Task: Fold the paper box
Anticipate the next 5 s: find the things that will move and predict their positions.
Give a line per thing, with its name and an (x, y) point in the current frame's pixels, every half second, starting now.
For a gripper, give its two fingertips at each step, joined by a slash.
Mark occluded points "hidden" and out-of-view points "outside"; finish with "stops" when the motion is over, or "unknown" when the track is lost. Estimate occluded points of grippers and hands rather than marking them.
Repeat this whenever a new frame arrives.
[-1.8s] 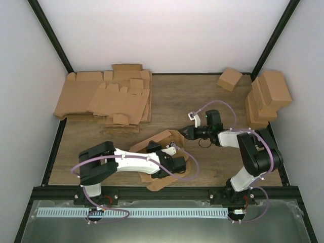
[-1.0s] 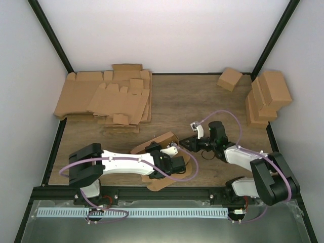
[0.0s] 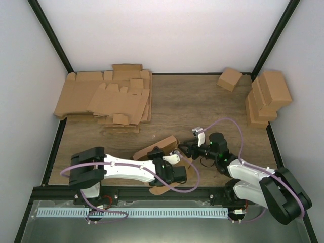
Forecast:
brown cardboard box: (163, 164) (164, 168) (165, 172) (168, 173) (168, 171) (159, 168) (160, 170) (162, 170) stops
robot's left gripper: (156, 147)/(157, 148) (157, 150)/(157, 150) (160, 154)/(160, 155) (162, 155)/(163, 161) (157, 129)/(171, 141) (157, 131)/(166, 135) (163, 139)/(168, 141) (165, 139)/(170, 140) (166, 139)/(172, 141) (167, 140)/(173, 141) (169, 139)/(175, 141)
robot's right gripper: (178, 146)/(184, 142) (178, 155)/(184, 151) (175, 156)/(181, 151) (178, 154)/(181, 153) (175, 147)/(176, 146) (165, 143)/(167, 141) (164, 144)/(167, 142) (168, 142)/(169, 141) (166, 145)/(172, 141) (170, 149)/(177, 144) (171, 149)/(177, 145)

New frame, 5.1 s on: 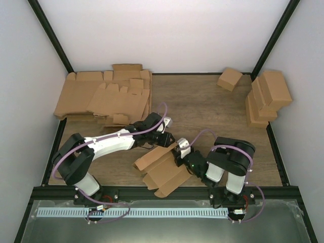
brown cardboard box: (163, 169) (162, 168) (163, 155) (165, 144) (164, 141) (164, 141) (164, 141) (162, 142) (159, 144) stops
robot's left gripper: (169, 139)/(174, 141) (166, 140)/(173, 142) (140, 122)/(157, 127) (133, 140)/(144, 141) (144, 146)/(150, 145) (148, 143)/(148, 143) (150, 135)/(151, 135) (144, 138)/(145, 139) (146, 140)/(146, 140) (146, 138)/(146, 138) (147, 141)/(148, 141)
robot's right gripper: (170, 146)/(175, 143) (171, 142)/(172, 141) (181, 129)/(181, 129) (183, 128)/(183, 128) (183, 128)/(184, 128) (178, 128)/(183, 129) (165, 146)/(179, 147) (173, 159)/(186, 158) (178, 138)/(191, 139) (176, 130)/(188, 129) (175, 132)/(187, 129)

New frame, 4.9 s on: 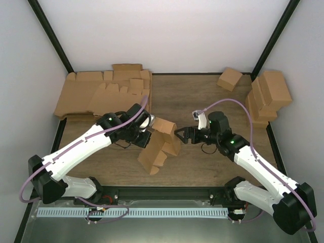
robot's left gripper: (147, 140)/(147, 140) (148, 140)/(149, 140) (148, 140)/(149, 140) (151, 139)/(151, 140) (151, 138)/(155, 141) (144, 124)/(153, 126) (152, 125)/(157, 125) (157, 127)/(161, 127) (158, 127)/(161, 127) (158, 127)/(161, 127) (151, 123)/(157, 124)
robot's right gripper: (175, 132)/(187, 130) (175, 130)/(185, 128) (175, 133)/(184, 134) (174, 130)/(184, 131) (176, 130)/(184, 131) (177, 132)/(186, 133) (176, 131)/(184, 131) (176, 131)/(184, 131) (178, 132)/(189, 131) (181, 123)/(194, 118) (167, 125)/(178, 114)

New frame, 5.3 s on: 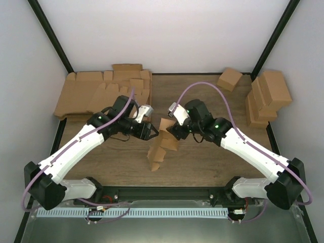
robot's left gripper: (150, 130)/(158, 134) (150, 131)/(159, 135) (151, 131)/(158, 135) (149, 129)/(157, 132) (148, 127)/(155, 130) (146, 126)/(154, 129) (141, 127)/(148, 128) (139, 126)/(146, 126) (134, 117)/(141, 118) (142, 126)/(150, 130) (150, 131)/(155, 134)
robot's right gripper: (167, 129)/(177, 117) (169, 129)/(178, 117) (169, 132)/(178, 121) (167, 134)/(176, 120) (167, 132)/(176, 119) (168, 131)/(177, 119) (169, 132)/(176, 121) (169, 125)/(172, 120) (180, 122)/(182, 120) (177, 137)/(179, 136) (176, 138)/(178, 137)

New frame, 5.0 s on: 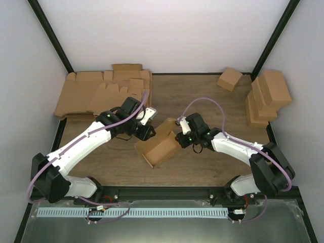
brown cardboard box: (159, 143) (158, 142) (157, 143) (158, 140) (160, 136) (161, 133) (161, 133) (161, 132) (159, 132) (159, 133) (160, 135)
robot's left gripper: (150, 131)/(155, 134) (149, 128)/(150, 128) (152, 129)/(152, 129) (152, 128)/(153, 129) (148, 124)/(154, 128) (120, 121)/(139, 125) (126, 127)/(143, 130) (132, 133)/(144, 134) (135, 132)/(144, 132) (139, 133)/(143, 133) (142, 135)/(143, 135)
robot's right gripper: (176, 138)/(178, 137) (175, 139)/(179, 137) (173, 145)/(177, 142) (176, 142)/(177, 142) (175, 142)/(176, 141) (179, 138)/(179, 137) (174, 135)/(185, 134) (178, 125)/(192, 123) (176, 123)/(187, 118) (177, 123)/(179, 122) (174, 128)/(174, 128)

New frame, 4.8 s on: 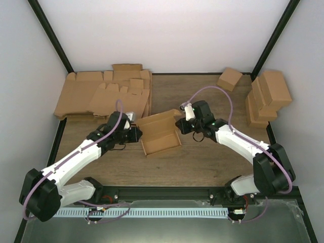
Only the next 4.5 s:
brown cardboard box: (159, 133) (160, 138) (159, 136) (160, 138) (161, 140) (162, 143) (162, 144) (162, 145) (163, 147) (166, 150)
robot's left gripper: (140, 133)/(142, 133) (143, 137)/(144, 137) (138, 139)/(146, 139) (129, 122)/(146, 127) (150, 123)/(161, 134) (160, 132)/(165, 138) (159, 132)/(164, 138) (159, 124)/(166, 131) (162, 131)/(163, 132) (166, 135)/(166, 136)
robot's right gripper: (176, 124)/(177, 124) (176, 132)/(176, 132) (178, 135)/(178, 135) (178, 136)/(178, 135) (177, 135)/(177, 135) (177, 137)/(177, 137) (178, 137)/(178, 137) (178, 137)/(178, 137) (177, 138)/(179, 137) (177, 140)/(184, 136)

